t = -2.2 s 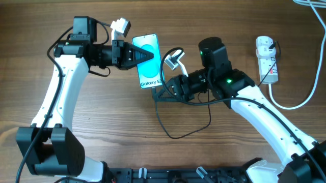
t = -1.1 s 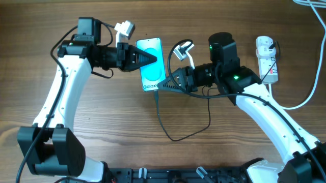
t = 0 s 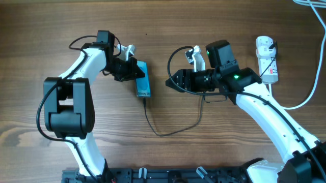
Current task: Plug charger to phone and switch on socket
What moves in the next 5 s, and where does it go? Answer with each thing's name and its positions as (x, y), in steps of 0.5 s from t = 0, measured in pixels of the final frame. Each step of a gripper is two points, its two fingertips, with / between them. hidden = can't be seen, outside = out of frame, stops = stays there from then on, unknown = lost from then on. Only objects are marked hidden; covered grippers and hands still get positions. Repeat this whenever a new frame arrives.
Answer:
robot's left gripper: (144, 75)/(144, 75) (143, 78)/(143, 78) (143, 81)/(145, 80) (140, 83)/(145, 80) (136, 83)/(143, 80) (132, 83)/(140, 80) (114, 71)/(126, 68) (93, 67)/(119, 61) stops
robot's right gripper: (167, 83)/(179, 83) (167, 83)/(179, 84) (167, 83)/(180, 84) (167, 83)/(180, 84) (168, 85)/(180, 85) (168, 85)/(181, 85) (169, 86)/(181, 86) (172, 86)/(179, 85) (184, 84)/(184, 84) (216, 65)/(217, 65) (275, 52)/(275, 52)

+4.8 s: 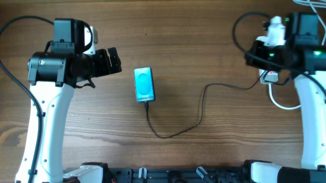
robot's right gripper: (246, 56)/(246, 56) (300, 48)/(300, 48) (293, 53)/(294, 53) (285, 59)/(285, 59) (278, 58)/(278, 58) (278, 56)/(278, 56) (275, 56)/(276, 56) (274, 57)/(275, 57) (273, 58)/(273, 58) (273, 58)/(274, 59) (279, 65)/(280, 65)

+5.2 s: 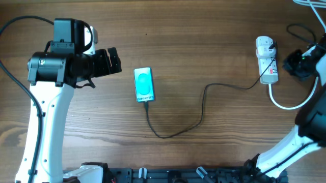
robot's right gripper: (286, 64)/(286, 65) (296, 39)/(296, 40) (229, 69)/(229, 69) (208, 74)/(229, 70) (207, 65)/(237, 60) (242, 52)/(277, 49) (234, 88)/(265, 83) (232, 93)/(260, 90) (230, 95)/(257, 92) stops

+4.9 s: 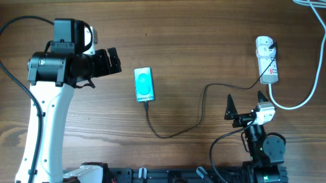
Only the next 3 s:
robot's left gripper: (92, 69)/(120, 62) (80, 73)/(111, 67) (77, 81)/(106, 78) (85, 89)/(114, 90) (91, 97)/(118, 98) stops

